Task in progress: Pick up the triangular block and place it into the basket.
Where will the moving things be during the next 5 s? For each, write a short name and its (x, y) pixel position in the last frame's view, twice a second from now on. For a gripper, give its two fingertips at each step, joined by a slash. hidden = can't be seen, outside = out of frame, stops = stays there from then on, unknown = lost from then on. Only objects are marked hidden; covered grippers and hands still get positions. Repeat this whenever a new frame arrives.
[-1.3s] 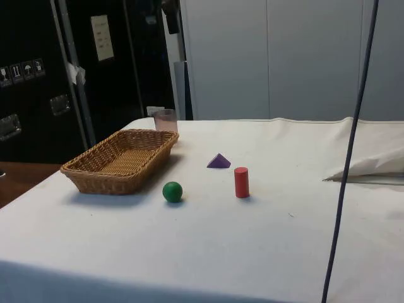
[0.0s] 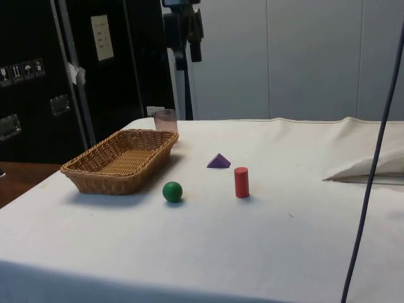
purple triangular block: (219, 162) (219, 162) (219, 162) (219, 162) (219, 162) (219, 162) (219, 162) (219, 161) (218, 159) (217, 154) (207, 135)
robot gripper: (182, 69)/(197, 61) (193, 84)/(206, 74) (196, 104)/(211, 92) (202, 120)/(216, 106) (208, 136)/(221, 120) (211, 150)/(223, 133) (213, 158)/(225, 140) (214, 159)/(224, 145) (214, 160)/(221, 150) (213, 156)/(218, 150) (204, 137)/(209, 132)

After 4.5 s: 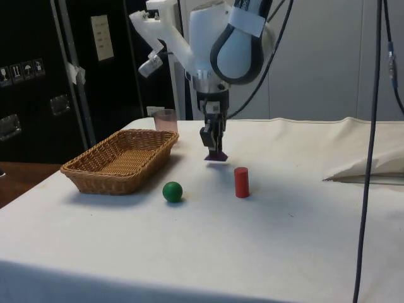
purple triangular block: (217, 154) (207, 135) (197, 117) (183, 100) (161, 99) (140, 104) (129, 122) (131, 145) (130, 151) (130, 157) (129, 163)
robot gripper: (213, 156)/(218, 150) (204, 137)/(209, 132) (194, 118)/(199, 113) (179, 101)/(185, 97) (157, 100)/(164, 95) (135, 105)/(143, 100) (124, 124)/(133, 119) (127, 147)/(134, 141) (121, 146)/(133, 136) (115, 144)/(131, 132) (109, 143)/(129, 127)

